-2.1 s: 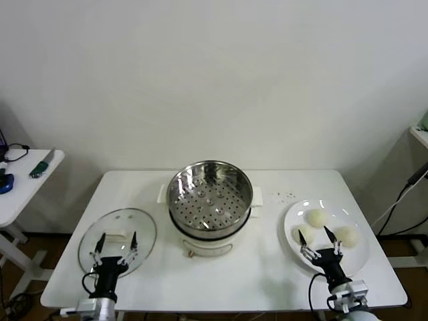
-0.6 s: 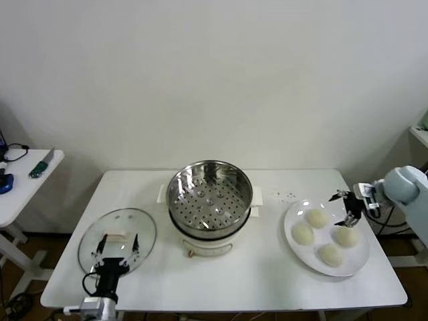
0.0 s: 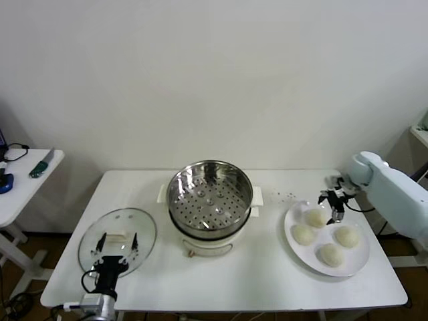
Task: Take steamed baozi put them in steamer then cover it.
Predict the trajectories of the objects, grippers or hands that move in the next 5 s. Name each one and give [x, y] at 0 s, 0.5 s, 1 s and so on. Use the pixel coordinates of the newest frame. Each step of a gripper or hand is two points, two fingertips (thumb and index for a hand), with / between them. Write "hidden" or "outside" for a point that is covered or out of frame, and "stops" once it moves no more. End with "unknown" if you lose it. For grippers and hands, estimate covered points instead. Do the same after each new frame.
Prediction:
white baozi: [317, 218] [317, 218] [317, 218] [317, 209] [302, 177] [262, 157] [225, 165] [212, 180] [210, 185] stops
robot's left gripper: [105, 232]/[134, 232] [103, 234]/[132, 234] [100, 234]/[130, 234] [98, 236]/[128, 235] [99, 237]/[129, 236] [98, 239]/[128, 238] [100, 236]/[131, 236] [100, 236]/[130, 237] [100, 238]/[130, 238] [101, 237]/[131, 237] [104, 238]/[134, 238]
robot's right gripper: [319, 205]/[327, 226] [316, 208]/[325, 228] [314, 210]/[323, 228] [315, 204]/[323, 220] [292, 161]/[307, 175] [240, 150]/[260, 157] [210, 169]/[231, 171] [203, 184]/[224, 184] [202, 183]/[225, 183] [213, 163]/[237, 170] [271, 171]/[284, 194]

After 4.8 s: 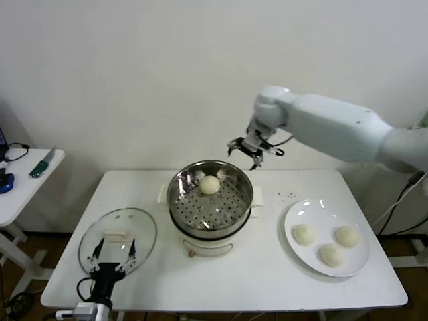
white baozi: [303, 234] [303, 234] [303, 234] [303, 234] [302, 226] [297, 204] [258, 168] [208, 177] [191, 199] [189, 202] [189, 202]
robot's right gripper: [245, 158]/[263, 176] [296, 200]/[305, 224] [310, 221]/[316, 244] [304, 225]/[309, 247] [303, 226]/[307, 244] [295, 189]/[298, 207] [246, 155]/[249, 173] [209, 172]/[210, 191] [193, 192]/[195, 210] [194, 188]/[197, 209] [235, 172]/[240, 194]

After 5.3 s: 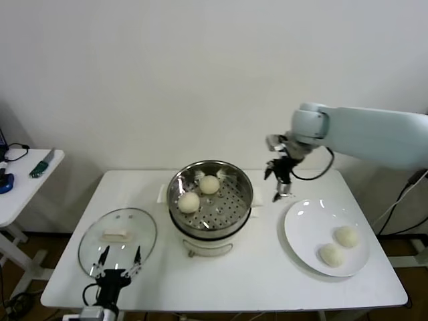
white baozi: [331, 254] [331, 254] [331, 254] [331, 254] [327, 238] [298, 194] [254, 183] [223, 201] [213, 217] stops
robot's left gripper: [108, 244]/[138, 244] [105, 249]/[135, 249] [103, 251]/[133, 250] [102, 251]/[132, 249] [103, 250]/[133, 249] [105, 249]/[135, 248] [103, 249]/[133, 248] [105, 249]/[135, 249] stops
robot's right gripper: [273, 183]/[281, 205] [318, 221]/[328, 245] [330, 239]/[340, 263] [331, 246]/[340, 268] [328, 235]/[337, 254] [293, 180]/[309, 195] [238, 174]/[260, 181] [211, 205]/[233, 204] [202, 221]/[227, 217] [203, 202]/[229, 200] [248, 167]/[270, 183]

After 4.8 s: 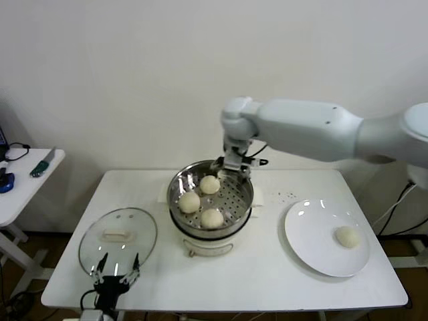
white baozi: [347, 236] [347, 236] [347, 236] [347, 236] [347, 236] [337, 217] [318, 197] [265, 170] [233, 176] [229, 193] [229, 198]
robot's left gripper: [107, 252]/[136, 252] [101, 246]/[131, 245] [98, 242]/[128, 240] [98, 242]/[129, 240] [99, 242]/[130, 240] [99, 243]/[130, 242] [108, 242]/[138, 241] [121, 241]/[150, 241] [125, 239]/[153, 240] stops
robot's right gripper: [222, 177]/[247, 184] [294, 175]/[309, 196] [335, 211]/[346, 234] [348, 224]/[358, 247] [346, 227]/[355, 248] [345, 226]/[352, 245] [318, 184]/[322, 202] [266, 154]/[267, 172] [238, 170]/[238, 188] [234, 187]/[235, 205] [234, 185]/[235, 206]

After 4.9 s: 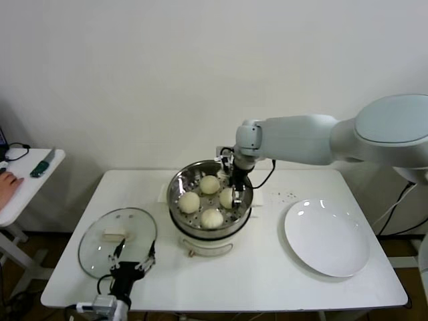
glass lid with cream handle: [117, 243] [117, 243] [117, 243] [117, 243] [117, 243] [117, 243] [117, 243] [117, 243] [118, 242] [112, 237] [103, 232]
human hand: [0, 176]/[12, 173] [0, 175]/[13, 172] [1, 174]/[14, 172] [3, 173]/[17, 171] [5, 171]/[19, 171] [1, 171]/[12, 167] [0, 186]/[10, 186] outside outside outside outside
robot's left gripper: [124, 238]/[152, 239] [120, 236]/[149, 238] [117, 230]/[146, 232] [116, 226]/[146, 230] [113, 219]/[138, 233] [117, 221]/[125, 239] [114, 218]/[116, 236] [113, 211]/[116, 228] [115, 210]/[119, 224] [119, 218]/[120, 221] [115, 214]/[116, 216]
robot's right gripper: [234, 186]/[235, 207] [238, 179]/[240, 200] [239, 154]/[236, 177] [265, 134]/[251, 153] [305, 146]/[284, 157] [336, 181]/[312, 187] [340, 202]/[316, 206] [338, 213]/[314, 218] [335, 221]/[311, 227] stops

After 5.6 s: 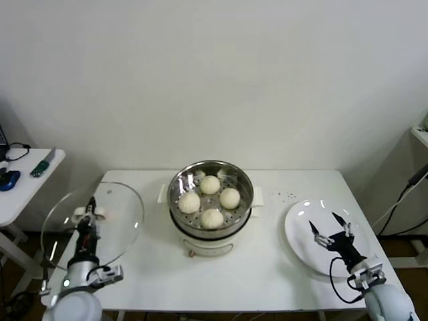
glass lid with cream handle: [93, 226] [119, 204] [166, 185] [188, 186] [202, 191] [210, 195] stops
robot's left gripper: [94, 198]/[95, 200] [109, 176]/[110, 178] [164, 157]/[165, 159] [208, 154]/[208, 156] [216, 163]/[216, 165] [212, 165]/[212, 167] [213, 166]/[213, 168] [212, 168]/[212, 170] [211, 164]/[211, 176] [199, 166]/[204, 187] [164, 169]/[180, 187]
robot's right gripper: [333, 214]/[310, 222] [325, 208]/[302, 217] [327, 214]/[304, 222] [335, 216]/[312, 223] [337, 215]/[313, 222] [335, 215]/[311, 222] [334, 216]/[311, 223] [333, 216]/[310, 223] [333, 215]/[310, 223] stops

